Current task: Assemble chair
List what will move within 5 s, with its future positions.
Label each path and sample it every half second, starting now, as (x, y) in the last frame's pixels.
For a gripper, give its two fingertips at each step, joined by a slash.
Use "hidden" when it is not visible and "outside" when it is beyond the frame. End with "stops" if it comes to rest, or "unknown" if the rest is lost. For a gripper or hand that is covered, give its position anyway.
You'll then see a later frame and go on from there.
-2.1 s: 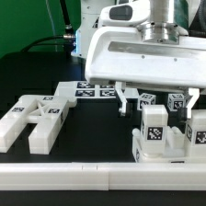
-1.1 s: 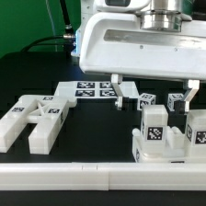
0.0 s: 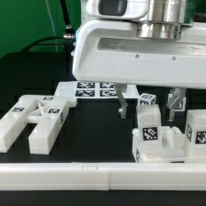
white chair leg: (150, 131) (147, 131) (149, 132) (152, 132) (154, 132) (154, 132) (154, 132) (153, 132) (149, 132) (151, 132) (156, 133)
white chair seat: (171, 151) (166, 150) (167, 150) (169, 150) (171, 151) (171, 151) (171, 151) (170, 151) (167, 152) (170, 153) (176, 154)
white chair leg: (199, 135) (195, 135) (196, 134) (198, 134) (200, 134) (200, 134) (200, 134) (199, 134) (196, 136) (199, 137) (204, 138)
gripper: (129, 117)/(163, 119) (136, 117)/(159, 118) (138, 116)/(159, 119) (144, 116)/(159, 121) (139, 114)/(165, 124) (133, 114)/(174, 124) (129, 115)/(178, 121) (131, 117)/(169, 120) (139, 118)/(161, 119) (142, 117)/(163, 120) (143, 116)/(160, 121)

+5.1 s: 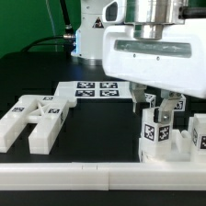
white chair leg: (156, 133) (158, 134) (157, 134) (157, 134) (156, 134) (153, 135) (151, 135) (155, 135) stops
gripper: (144, 116)/(159, 121) (146, 116)/(156, 122) (135, 113)/(167, 124) (132, 114)/(178, 122) (130, 116)/(179, 121) (142, 118)/(164, 120) (141, 117)/(163, 120) (147, 116)/(165, 121) (155, 116)/(166, 121) (157, 116)/(165, 122) (140, 114)/(171, 126)

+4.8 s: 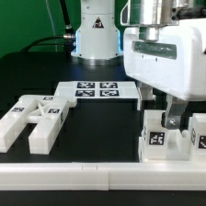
white chair leg: (156, 135) (156, 135) (156, 135) (153, 135) (146, 134) (146, 135) (152, 135) (156, 135) stops
white chair seat: (177, 154) (177, 154) (177, 154) (176, 154) (169, 152) (168, 151) (173, 153) (177, 154) stops
white chair leg: (204, 138) (204, 138) (204, 138) (203, 138) (196, 137) (196, 136) (202, 137) (204, 138) stops
gripper: (147, 113)/(168, 126) (133, 115)/(173, 125) (125, 118)/(173, 125) (123, 120)/(170, 125) (135, 121)/(157, 124) (134, 120)/(154, 124) (143, 119)/(157, 125) (152, 119)/(159, 125) (139, 116)/(162, 129) (131, 119)/(174, 129) (128, 122)/(176, 128)

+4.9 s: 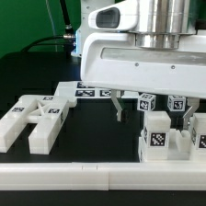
white chair leg: (156, 136) (154, 136) (149, 136) (151, 136) (153, 136) (154, 137) stops
white chair leg: (204, 138) (204, 138) (200, 138) (202, 136) (203, 136) (203, 137) stops
gripper: (129, 122)/(176, 128) (136, 123)/(165, 126) (140, 123)/(161, 126) (142, 122)/(159, 127) (147, 120)/(155, 127) (149, 119)/(155, 128) (141, 118)/(169, 131) (135, 120)/(179, 129) (134, 122)/(183, 127) (142, 124)/(170, 126) (143, 124)/(165, 126)

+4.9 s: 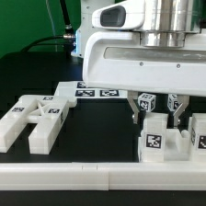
white chair leg: (154, 137) (153, 137) (154, 137) (155, 137) (155, 137) (155, 137) (153, 137) (148, 136) (141, 131) stops
white chair seat: (177, 154) (176, 152) (176, 153) (176, 154) (176, 154) (176, 154) (175, 154) (172, 153) (165, 148) stops
white chair leg: (203, 138) (203, 136) (203, 136) (203, 138) (203, 138) (203, 138) (202, 138) (198, 138) (190, 137) stops
gripper: (145, 124)/(166, 126) (141, 122)/(160, 127) (145, 121)/(155, 127) (138, 118)/(162, 131) (128, 119)/(171, 130) (125, 120)/(173, 126) (125, 121)/(172, 125) (138, 121)/(159, 124) (131, 117)/(151, 122) (122, 115)/(158, 124) (128, 96)/(173, 105)

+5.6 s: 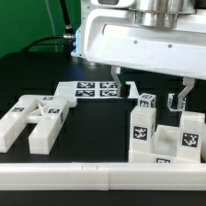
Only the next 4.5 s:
white chair leg: (143, 131) (143, 131) (143, 131) (143, 131) (143, 131) (143, 131) (141, 131) (130, 131) (119, 113) (105, 90)
white chair seat: (166, 149) (166, 149) (166, 149) (166, 149) (166, 149) (166, 149) (163, 150) (153, 149) (143, 132) (131, 112)
white chair leg: (191, 136) (191, 136) (191, 136) (191, 136) (191, 136) (191, 136) (190, 135) (178, 135) (169, 116) (157, 93)
gripper: (128, 98)/(172, 106) (128, 98)/(172, 106) (117, 96)/(160, 101) (126, 104)/(168, 109) (125, 123)/(164, 130) (120, 129)/(158, 136) (118, 134)/(154, 141) (129, 136)/(143, 138) (122, 110)/(137, 113) (110, 95)/(126, 97)

